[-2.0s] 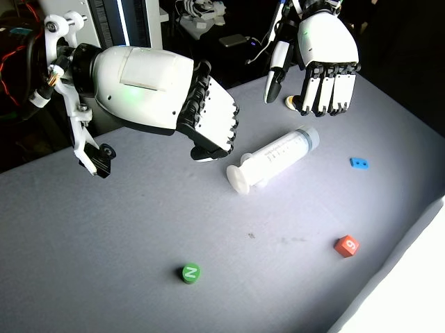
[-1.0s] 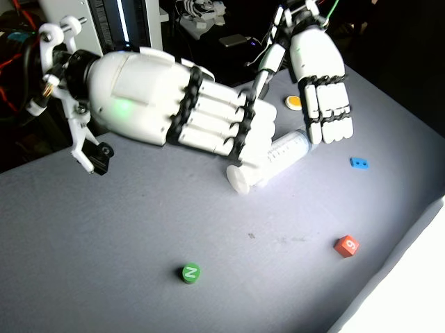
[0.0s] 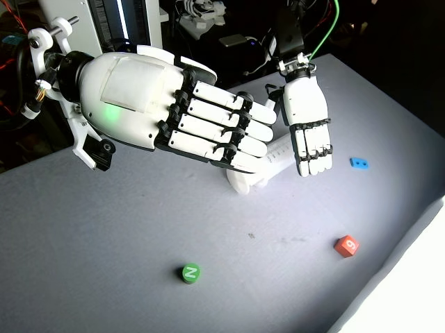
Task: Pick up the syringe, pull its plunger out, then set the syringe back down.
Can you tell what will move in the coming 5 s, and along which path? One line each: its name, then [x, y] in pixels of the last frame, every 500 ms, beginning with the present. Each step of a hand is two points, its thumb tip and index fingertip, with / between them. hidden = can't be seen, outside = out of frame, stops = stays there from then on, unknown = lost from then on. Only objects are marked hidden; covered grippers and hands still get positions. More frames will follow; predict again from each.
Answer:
large plastic syringe: [273, 159] [273, 158] [272, 158] [272, 157] [264, 154] [286, 148] [292, 141] [295, 137] [297, 135] stops
left robot hand: [216, 78]/[275, 118] [215, 80]/[273, 120] [214, 82]/[271, 123] [213, 85]/[270, 126] [217, 77]/[270, 128] [224, 84]/[281, 151] [219, 96]/[277, 148] [222, 101]/[285, 144] [244, 104]/[297, 153] [257, 121]/[300, 165] [256, 139]/[295, 168]
right robot hand: [264, 126]/[305, 176] [265, 129]/[297, 175] [265, 132]/[290, 174] [266, 135]/[282, 173] [261, 135]/[274, 172] [273, 135]/[302, 167] [277, 126]/[309, 159] [279, 120]/[312, 154] [281, 118]/[315, 152] stops

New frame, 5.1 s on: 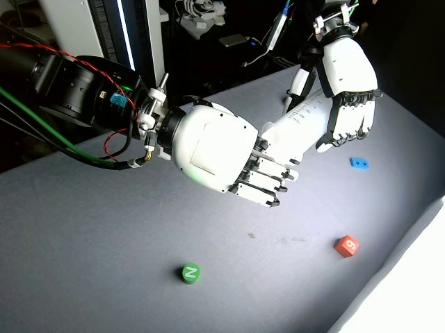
large plastic syringe: [299, 133] [296, 131] [291, 129] [282, 130] [272, 133] [266, 135] [263, 136] [260, 138] [263, 141] [271, 147] [278, 151]
left robot hand: [254, 141]/[293, 167] [253, 141]/[289, 165] [244, 142]/[275, 164] [229, 139]/[257, 165] [214, 137]/[240, 168] [205, 139]/[229, 172] [200, 141]/[222, 176] [194, 143]/[215, 181] [194, 131]/[220, 185] [197, 108]/[232, 188] [199, 90]/[244, 188]
right robot hand: [285, 117]/[318, 151] [282, 115]/[313, 151] [279, 113]/[309, 150] [277, 110]/[306, 149] [278, 110]/[305, 148] [280, 110]/[306, 147] [282, 110]/[309, 147] [285, 110]/[312, 146] [288, 111]/[316, 146] [292, 114]/[322, 146] [295, 117]/[326, 146]

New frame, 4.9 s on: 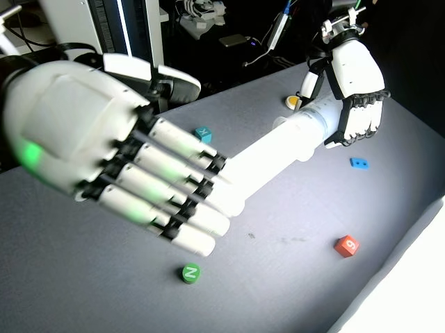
large plastic syringe: [277, 151] [282, 152] [286, 152] [286, 152] [276, 154] [273, 157] [273, 157] [275, 160] stops
left robot hand: [199, 89]/[242, 191] [199, 93]/[253, 175] [199, 96]/[265, 160] [200, 97]/[263, 162] [201, 97]/[262, 161] [202, 95]/[264, 159] stops
right robot hand: [296, 116]/[327, 146] [294, 121]/[323, 147] [292, 126]/[319, 147] [286, 128]/[314, 145] [277, 132]/[305, 148] [274, 135]/[299, 152] [274, 135]/[299, 152] [275, 135]/[308, 158] [275, 136]/[317, 164] [285, 134]/[345, 164] [288, 112]/[362, 149]

